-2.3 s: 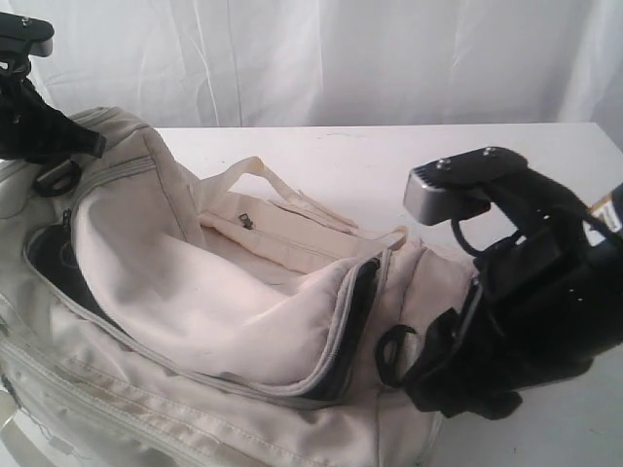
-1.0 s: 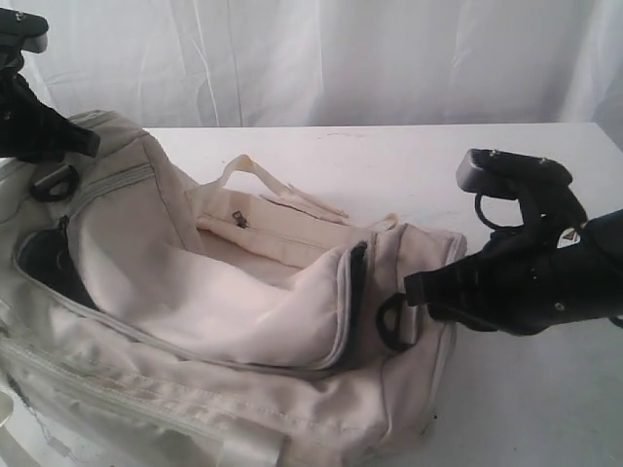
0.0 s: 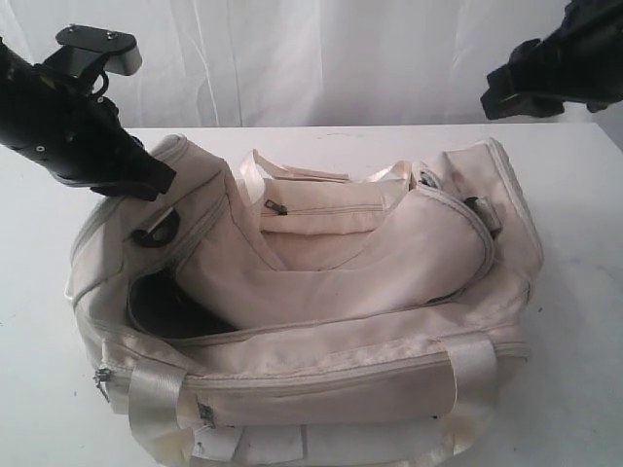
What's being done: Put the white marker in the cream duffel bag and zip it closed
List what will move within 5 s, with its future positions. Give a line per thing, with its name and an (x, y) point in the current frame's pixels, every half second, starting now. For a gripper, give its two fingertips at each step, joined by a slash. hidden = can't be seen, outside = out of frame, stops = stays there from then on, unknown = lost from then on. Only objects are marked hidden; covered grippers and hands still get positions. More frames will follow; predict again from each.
cream duffel bag: (306, 297) (306, 297) (306, 296) (313, 294) (314, 294) (314, 294) (320, 293) (327, 293) stops
robot's left gripper: (98, 106)/(113, 108) (99, 100)/(114, 102) (103, 93)/(118, 94) (109, 84)/(124, 84) (111, 85)/(126, 84) (114, 87)/(129, 87) (127, 84)/(141, 84) (128, 87)/(142, 87) (127, 83)/(141, 84) (127, 81)/(141, 81) (130, 88)/(143, 88)
robot's right gripper: (479, 112)/(519, 101) (318, 219)/(341, 208) (230, 279)/(250, 264) (170, 300)/(189, 280) (166, 299)/(186, 283) (174, 303)/(193, 287) (166, 282)/(180, 271) (194, 304)/(194, 304) (204, 299)/(207, 297) (187, 293)/(204, 282) (179, 260)/(191, 255)

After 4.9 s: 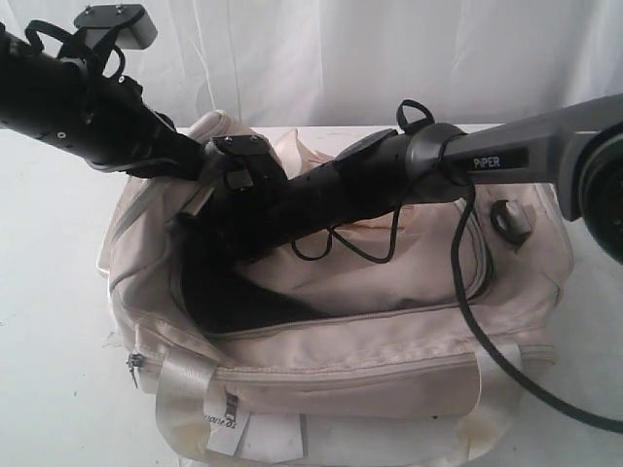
cream duffel bag: (330, 291) (337, 295) (337, 295) (337, 295) (337, 295) (337, 296) (338, 301) (344, 306) (349, 317) stops
robot's left gripper: (130, 85)/(143, 85) (134, 94)/(147, 95) (132, 88)/(146, 89) (132, 89)/(146, 90) (132, 90)/(146, 90) (133, 92)/(147, 93) (135, 96)/(148, 96) (133, 95)/(147, 96) (110, 45)/(157, 46) (146, 83)/(188, 87) (152, 110)/(193, 114)
robot's right gripper: (172, 263)/(197, 253) (221, 289)/(221, 289) (212, 287)/(231, 278) (193, 301)/(219, 281) (198, 285)/(226, 263) (211, 274)/(213, 273) (214, 300)/(215, 299) (226, 317)/(227, 316) (244, 307)/(245, 306) (249, 317)/(250, 316) (260, 321)/(261, 319)

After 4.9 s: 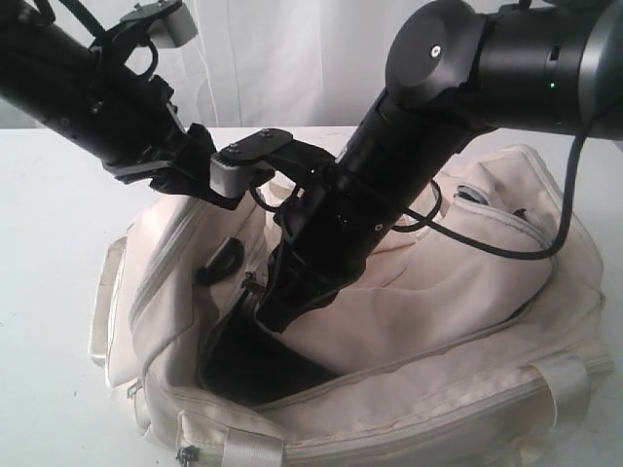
cream duffel bag: (349, 321) (349, 318) (349, 317) (349, 316) (352, 311) (356, 311) (356, 312) (353, 316) (351, 319) (343, 332) (343, 334)
robot's left gripper: (152, 107)/(193, 110) (146, 117)/(187, 124) (104, 92)/(148, 106) (136, 116)/(168, 121) (168, 116)/(176, 116) (176, 114)/(184, 115) (166, 115)/(174, 115) (162, 120)/(169, 120) (161, 124)/(169, 123) (137, 107)/(150, 106) (100, 97)/(129, 93)
robot's right gripper: (259, 321)/(260, 320) (254, 284)/(255, 282) (255, 278)/(256, 276) (253, 272)/(254, 271) (254, 274)/(255, 273) (263, 308)/(264, 306) (232, 298)/(234, 296) (230, 353)/(232, 352) (218, 365)/(220, 364) (218, 383)/(220, 382) (228, 374)/(229, 373)

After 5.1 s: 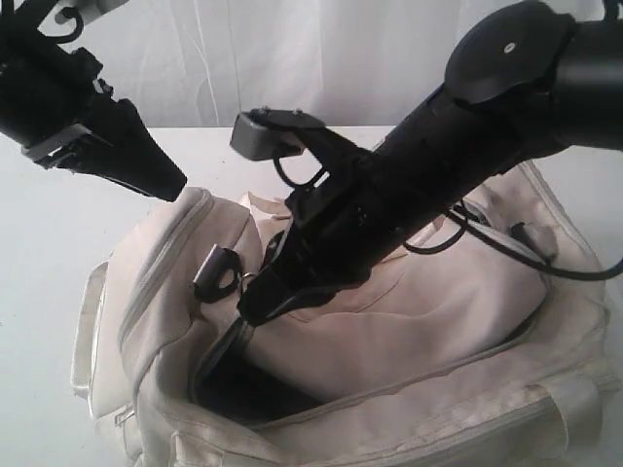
cream duffel bag: (344, 334) (344, 335) (344, 335) (346, 333) (352, 325) (358, 318) (355, 315) (353, 310) (349, 301) (347, 293) (353, 288)
robot's left gripper: (100, 107)/(129, 104) (158, 155)/(197, 167) (173, 174)/(213, 198) (204, 189)/(212, 194) (222, 136)/(231, 139) (201, 103)/(210, 105) (167, 101)/(176, 102) (151, 98)/(160, 99) (145, 95)/(154, 97) (110, 79)/(119, 80) (111, 83)/(121, 84)
robot's right gripper: (240, 322)/(242, 321) (261, 314)/(262, 313) (262, 320)/(263, 319) (262, 320)/(263, 319) (253, 325)/(254, 325) (230, 355)/(231, 354) (266, 407)/(267, 406) (396, 380)/(397, 379) (501, 314)/(502, 313) (621, 296)/(621, 295) outside

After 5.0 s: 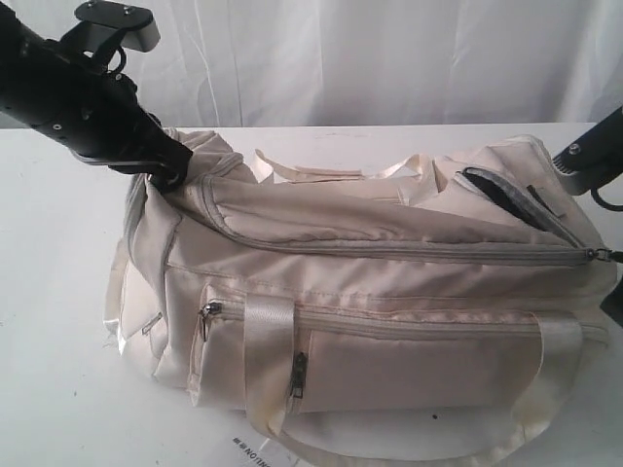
robot's left gripper: (111, 83)/(121, 84) (111, 46)/(148, 55) (218, 43)/(253, 73) (267, 106)/(297, 144) (332, 136)/(364, 178) (336, 140)/(369, 181) (380, 149)/(412, 198) (412, 142)/(445, 190) (418, 134)/(452, 185) (446, 167)/(462, 190) (455, 170)/(462, 180)
robot's right gripper: outside outside outside (621, 273)/(621, 272) (614, 270)/(615, 269) (608, 270)/(610, 269) (603, 265)/(605, 264) (601, 264)/(602, 263) (601, 264)/(602, 263) (594, 262)/(595, 261) (599, 230)/(600, 229)

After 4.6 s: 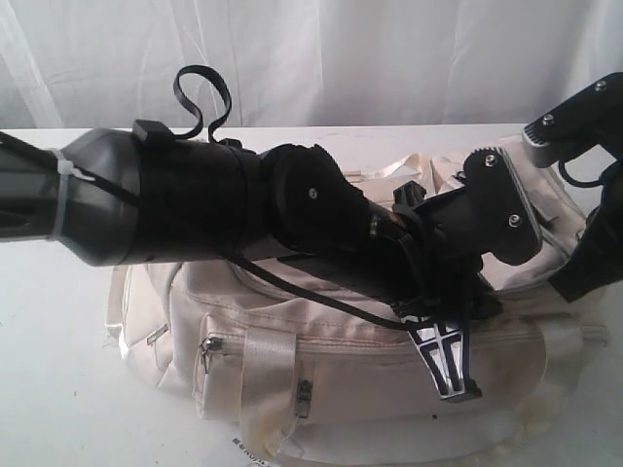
robot's left gripper: (451, 170)/(458, 180) (456, 173)/(462, 183) (455, 172)/(462, 182) (451, 166)/(458, 176) (451, 166)/(458, 176) (451, 169)/(458, 179) (451, 170)/(458, 180) (451, 171)/(458, 181) (452, 182)/(459, 192) (453, 186)/(459, 196) (454, 194)/(461, 205)
robot's right gripper: (593, 260)/(595, 259) (595, 223)/(596, 222) (567, 159)/(568, 158) (532, 139)/(533, 138) (517, 131)/(518, 130) (515, 128)/(516, 127) (515, 128)/(516, 127) (512, 130)/(514, 129) (489, 142)/(490, 141) (468, 151)/(469, 151) (471, 149)/(477, 145)

